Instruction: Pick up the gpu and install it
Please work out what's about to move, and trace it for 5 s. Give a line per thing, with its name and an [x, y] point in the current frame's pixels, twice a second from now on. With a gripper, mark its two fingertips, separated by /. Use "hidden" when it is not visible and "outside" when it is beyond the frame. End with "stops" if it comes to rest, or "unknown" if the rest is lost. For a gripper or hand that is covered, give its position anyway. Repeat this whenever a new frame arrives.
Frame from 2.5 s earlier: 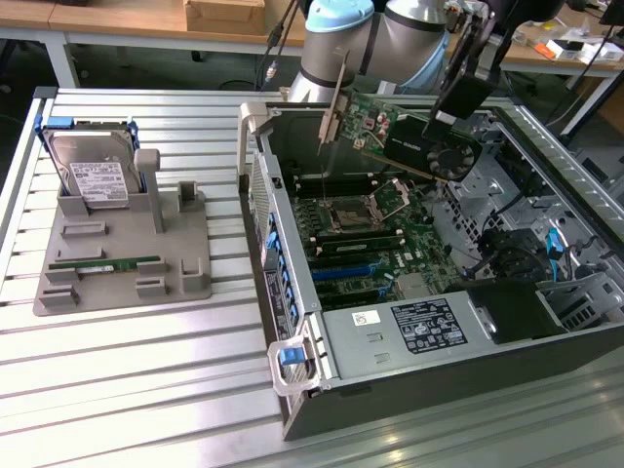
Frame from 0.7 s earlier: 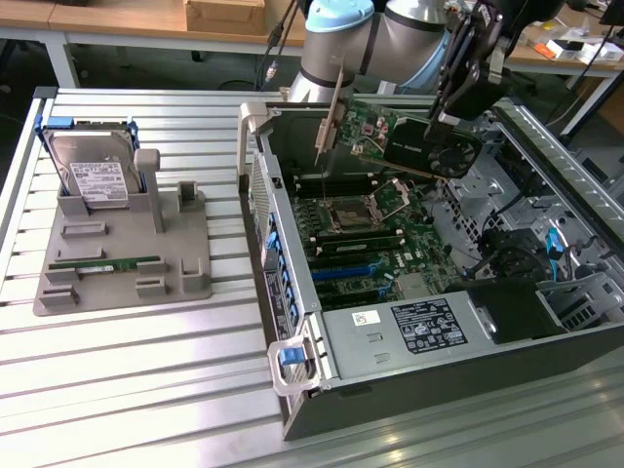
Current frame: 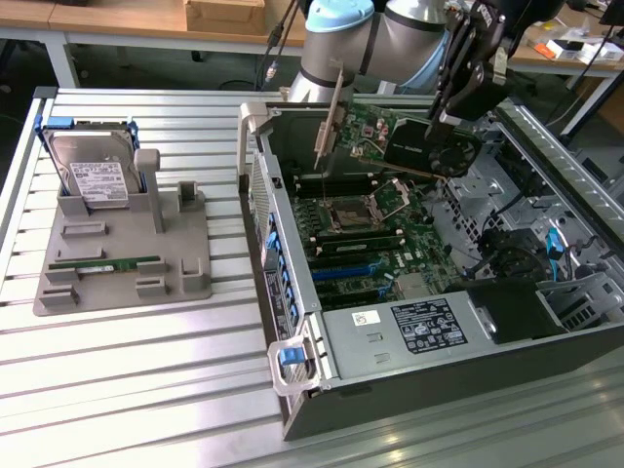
green graphics card with black fan: [400, 139] [399, 140] [398, 142] [398, 143] [398, 145] [398, 147] [398, 149] [399, 151] [400, 153] stops

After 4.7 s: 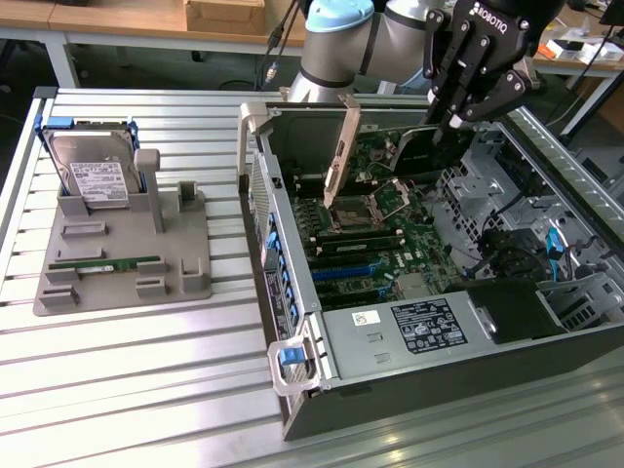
green graphics card with black fan: [400, 154] [400, 158] [401, 161] [400, 162] [400, 164] [400, 166] stops
gripper: [429, 128]/[437, 138] [428, 134]/[436, 144] [431, 138]/[439, 148] [430, 140]/[438, 150] [430, 141]/[438, 151] [429, 142]/[437, 152] [429, 143]/[437, 153] stops

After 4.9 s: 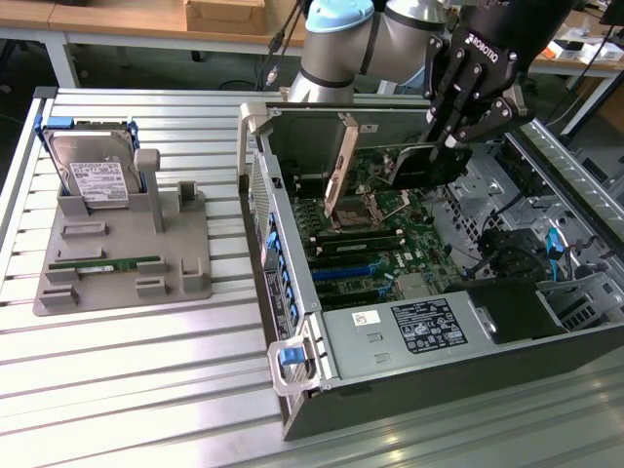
green graphics card with black fan: [398, 169] [397, 171] [396, 173] [395, 176] [394, 178] [393, 180] stops
gripper: [427, 146]/[435, 156] [426, 149]/[434, 159] [426, 150]/[433, 160] [425, 151]/[433, 161] [424, 152]/[432, 162] [422, 158]/[429, 168] stops

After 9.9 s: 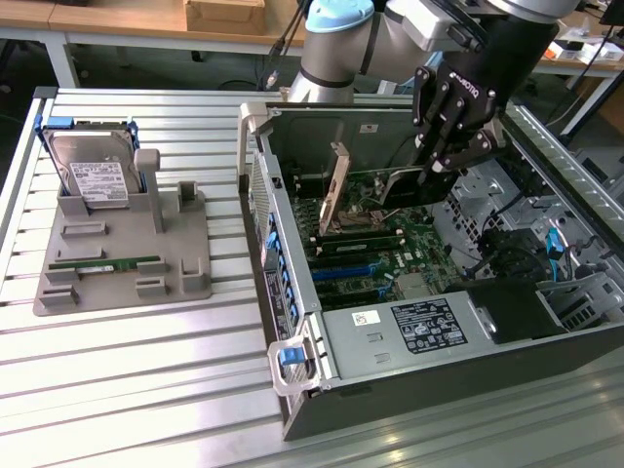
green graphics card with black fan: [388, 191] [388, 192] [387, 193] [387, 193] [387, 194] [386, 195] [386, 196] [385, 197] [383, 199] [381, 203] [379, 206]
gripper: [417, 169]/[424, 179] [417, 170]/[424, 180] [416, 170]/[423, 180] [416, 171]/[423, 181] [416, 171]/[423, 182] [415, 172]/[422, 182] [415, 173]/[422, 183] [414, 175]/[421, 185] [413, 177]/[420, 187] [411, 183]/[417, 193] [409, 188]/[415, 198]

